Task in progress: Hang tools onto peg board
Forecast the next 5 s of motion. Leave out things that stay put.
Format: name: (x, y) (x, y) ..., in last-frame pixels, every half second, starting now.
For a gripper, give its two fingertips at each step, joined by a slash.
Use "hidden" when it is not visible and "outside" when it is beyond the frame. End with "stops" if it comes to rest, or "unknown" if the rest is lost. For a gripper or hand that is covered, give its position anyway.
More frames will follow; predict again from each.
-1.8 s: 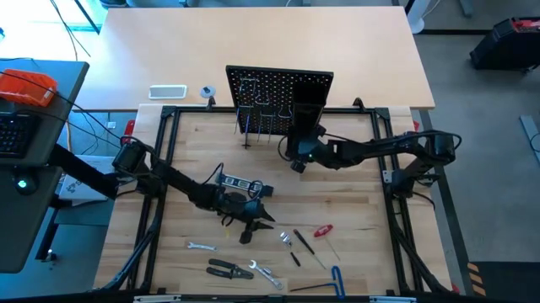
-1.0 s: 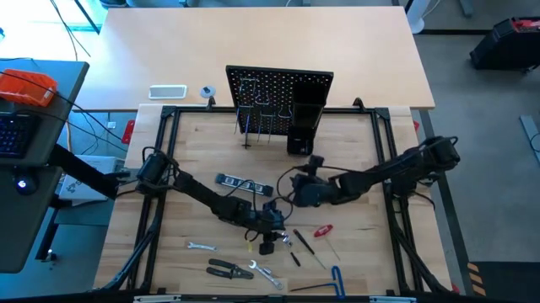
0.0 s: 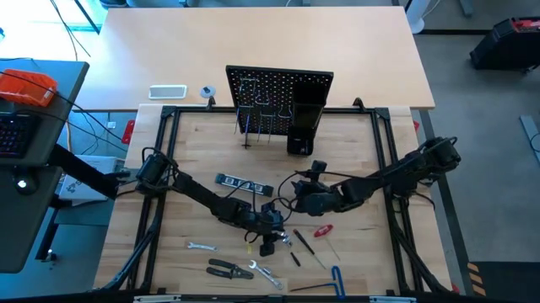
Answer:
large silver socket: (283, 235) (282, 233) (281, 232) (281, 229) (283, 224) (289, 213) (295, 200) (297, 190) (293, 183) stops
robot's left gripper: (285, 231)/(285, 237) (285, 232)/(286, 238) (282, 227)/(283, 232) (280, 226)/(280, 230) (284, 223)/(284, 226) (290, 209)/(289, 213) (297, 195)/(296, 199) (297, 184)/(296, 187) (293, 182)/(292, 185) stops
robot's right gripper: (292, 181)/(295, 172) (292, 181)/(295, 172) (292, 181)/(295, 172) (292, 181)/(295, 172) (295, 180)/(299, 171) (300, 185)/(305, 176) (306, 191)/(312, 183) (303, 194)/(308, 186) (294, 192)/(298, 183) (291, 188)/(296, 179) (288, 183)/(293, 174)

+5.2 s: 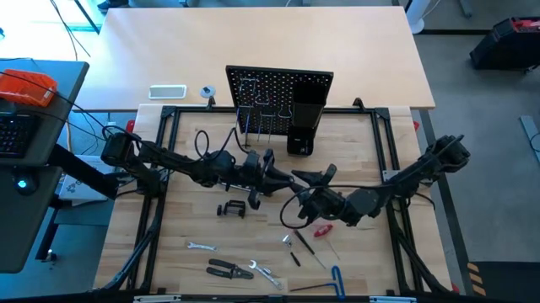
robot's left gripper: (293, 179)/(292, 182) (293, 176)/(293, 179) (293, 176)/(293, 179) (294, 176)/(293, 182) (295, 178)/(293, 186) (291, 185)/(290, 193) (275, 186)/(275, 194) (269, 199)/(269, 207) (270, 207)/(269, 215) (275, 220)/(274, 228) (276, 227)/(273, 235)
robot's right gripper: (287, 181)/(292, 172) (286, 180)/(291, 172) (288, 178)/(290, 174) (291, 176)/(293, 172) (294, 177)/(296, 173) (295, 177)/(297, 173) (292, 169)/(293, 165) (294, 151)/(295, 147) (298, 144)/(300, 140) (298, 143)/(301, 138) (296, 149)/(300, 140)

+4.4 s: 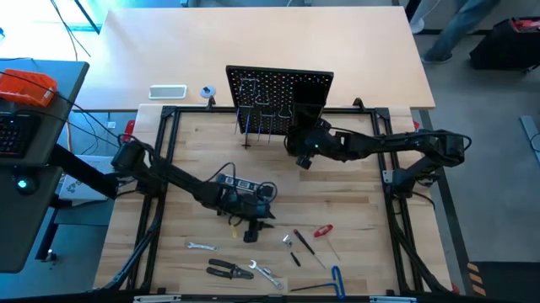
medium silver socket: (286, 240) (286, 240) (286, 240) (286, 240) (286, 240) (287, 239) (287, 238) (286, 237) (286, 235) (287, 232) (289, 225)
small black screwdriver: (294, 257) (294, 257) (294, 257) (294, 257) (294, 257) (295, 256) (296, 253) (296, 250) stops
robot's left gripper: (275, 219)/(274, 227) (277, 223)/(275, 231) (277, 232)/(274, 240) (286, 236)/(283, 245) (289, 232)/(284, 244) (291, 235)/(286, 246) (291, 236)/(288, 242) (290, 237)/(287, 242) (287, 232)/(284, 237) (287, 232)/(285, 237) (291, 223)/(289, 229)
robot's right gripper: (298, 143)/(301, 139) (297, 146)/(301, 137) (291, 171)/(294, 161) (292, 191)/(295, 180) (293, 194)/(295, 183) (293, 194)/(295, 183) (293, 194)/(296, 183) (293, 195)/(296, 184) (295, 200)/(297, 190) (296, 212)/(297, 201) (295, 215)/(295, 205)

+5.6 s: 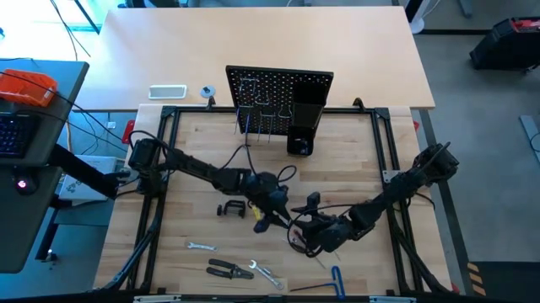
medium silver socket: (291, 224) (294, 219) (295, 220) (297, 220) (294, 220) (292, 215) (291, 204) (289, 193) hidden hidden hidden
robot's left gripper: (291, 221)/(289, 226) (295, 215)/(293, 219) (295, 218)/(292, 223) (295, 218)/(292, 223) (292, 218)/(288, 224) (290, 217)/(286, 223) (276, 208)/(274, 215) (259, 195)/(258, 204) (253, 204)/(252, 214) (254, 205)/(252, 215) (256, 210)/(254, 220)
robot's right gripper: (291, 220)/(291, 210) (287, 223)/(286, 212) (286, 221)/(286, 216) (286, 219)/(286, 214) (287, 219)/(287, 216) (289, 216)/(289, 213) (290, 207)/(291, 203) (287, 178)/(288, 175) (292, 145)/(294, 142) (295, 140)/(297, 137) (293, 144)/(298, 136)

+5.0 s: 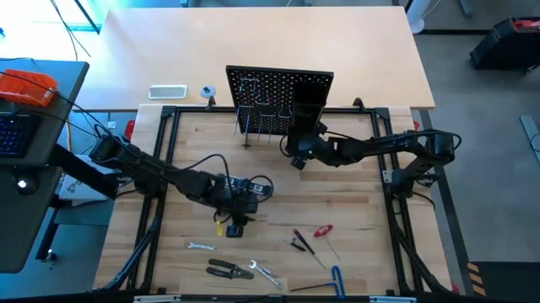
robot's left gripper: (256, 210)/(254, 220) (260, 219)/(258, 230) (263, 223)/(260, 233) (264, 223)/(262, 233) (266, 220)/(265, 231) (272, 234)/(270, 244) (273, 236)/(271, 246) (272, 237)/(271, 247) (284, 240)/(283, 250) (291, 235)/(291, 245) (294, 235)/(294, 245)
robot's right gripper: (293, 144)/(298, 136) (291, 153)/(296, 143) (293, 185)/(295, 174) (297, 200)/(298, 189) (297, 202)/(299, 190) (299, 210)/(300, 198) stops

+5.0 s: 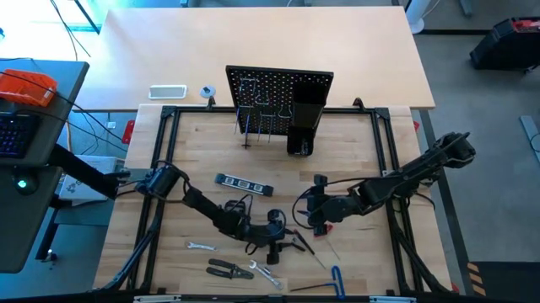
small silver socket: (294, 240) (294, 240) (294, 241) (295, 237) (296, 227) (295, 220) stops
robot's left gripper: (294, 235)/(294, 245) (297, 238)/(297, 246) (297, 241)/(297, 244) (297, 238)/(297, 241) (298, 227)/(297, 230) (295, 218)/(294, 220) stops
robot's right gripper: (298, 210)/(298, 198) (297, 210)/(298, 198) (298, 211)/(298, 199) (303, 218)/(302, 206) (307, 225)/(307, 213) (298, 223)/(298, 213) (294, 223)/(293, 212) (291, 226)/(290, 216) (286, 230)/(285, 220) (286, 223)/(286, 214) (286, 219)/(287, 214)

